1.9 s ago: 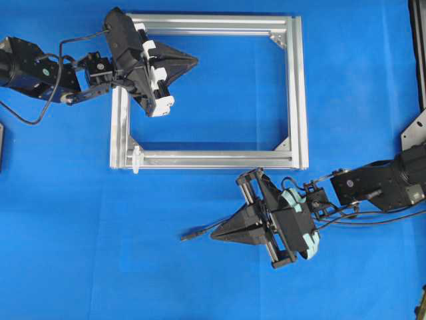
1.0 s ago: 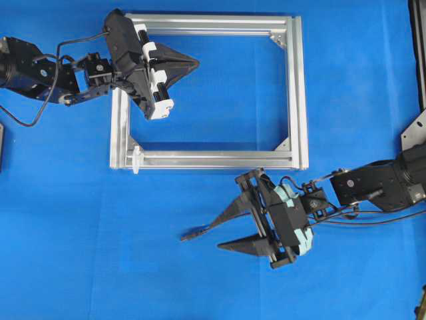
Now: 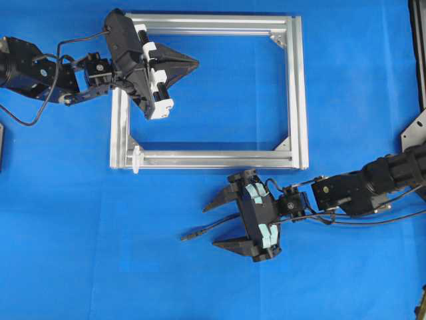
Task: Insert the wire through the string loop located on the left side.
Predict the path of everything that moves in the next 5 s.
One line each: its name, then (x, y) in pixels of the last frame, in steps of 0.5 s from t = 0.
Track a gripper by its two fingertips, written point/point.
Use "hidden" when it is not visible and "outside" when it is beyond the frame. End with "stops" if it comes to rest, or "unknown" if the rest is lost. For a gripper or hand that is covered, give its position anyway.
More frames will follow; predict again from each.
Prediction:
black wire with plug: (302, 219) (302, 219) (302, 220) (300, 216) (300, 213) (300, 212) (300, 212) (298, 197) (298, 179) (292, 185) (283, 189)
robot's right gripper: (215, 250)/(206, 211) (212, 234)/(210, 225) (212, 228)/(212, 228) (213, 226)/(213, 225) (214, 221)/(214, 220) (214, 221)/(214, 221) (214, 221)/(214, 221) (209, 197)/(209, 197) (208, 157)/(208, 156) (193, 167)/(193, 166) (172, 165)/(172, 164)

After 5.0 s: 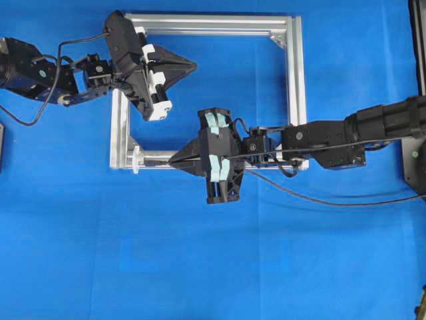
black wire with plug: (282, 189) (282, 188) (282, 188) (282, 188) (281, 188) (273, 188) (264, 189) stops
robot's left gripper: (195, 65)/(196, 67) (195, 65)/(196, 67) (195, 64)/(196, 67) (195, 64)/(196, 67) (195, 64)/(196, 67) (195, 64)/(196, 67) (195, 64)/(196, 67) (190, 64)/(191, 67) (135, 63)/(137, 66) (112, 66)/(113, 69) (118, 103)/(118, 106)
robot's right gripper: (172, 164)/(172, 164) (172, 162)/(172, 162) (172, 162)/(172, 162) (172, 162)/(172, 162) (172, 162)/(172, 162) (156, 163)/(156, 162) (141, 163)/(141, 162) stops

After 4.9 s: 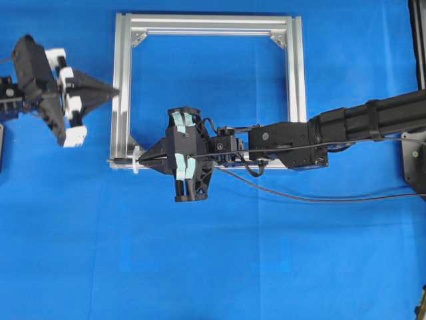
black wire with plug: (264, 189) (264, 189) (264, 189) (264, 189) (264, 189) (264, 189) (264, 189) (264, 189) (264, 189) (261, 189) (250, 191)
robot's left gripper: (117, 92)/(118, 95) (115, 149)/(115, 153) (114, 154)/(114, 158) (116, 134)/(111, 180) (118, 136)/(113, 180) (126, 142)/(122, 184) (126, 142)/(122, 184) (125, 155)/(123, 171) (124, 160)/(124, 166) (124, 160)/(124, 166) (97, 159)/(96, 165)
robot's right gripper: (141, 162)/(141, 161) (141, 162)/(141, 161) (141, 162)/(141, 161) (141, 162)/(141, 161) (141, 162)/(141, 161) (141, 162)/(141, 161) (141, 162)/(141, 161) (141, 162)/(141, 161) (141, 162)/(141, 161) (141, 182)/(143, 141) (141, 183)/(143, 140)

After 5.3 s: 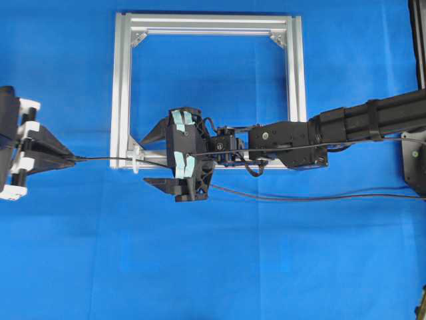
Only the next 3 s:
black wire with plug: (240, 194) (237, 193) (236, 193) (241, 192) (248, 189) stops
robot's left gripper: (73, 158)/(73, 164) (65, 158)/(65, 165) (66, 159)/(65, 165) (68, 142)/(62, 183) (64, 138)/(56, 179) (60, 131)/(51, 173) (60, 131)/(51, 173)
robot's right gripper: (142, 183)/(143, 141) (142, 186)/(143, 144) (142, 187)/(143, 144) (142, 187)/(143, 145) (139, 182)/(140, 137) (138, 178)/(139, 129) (138, 178)/(139, 129)

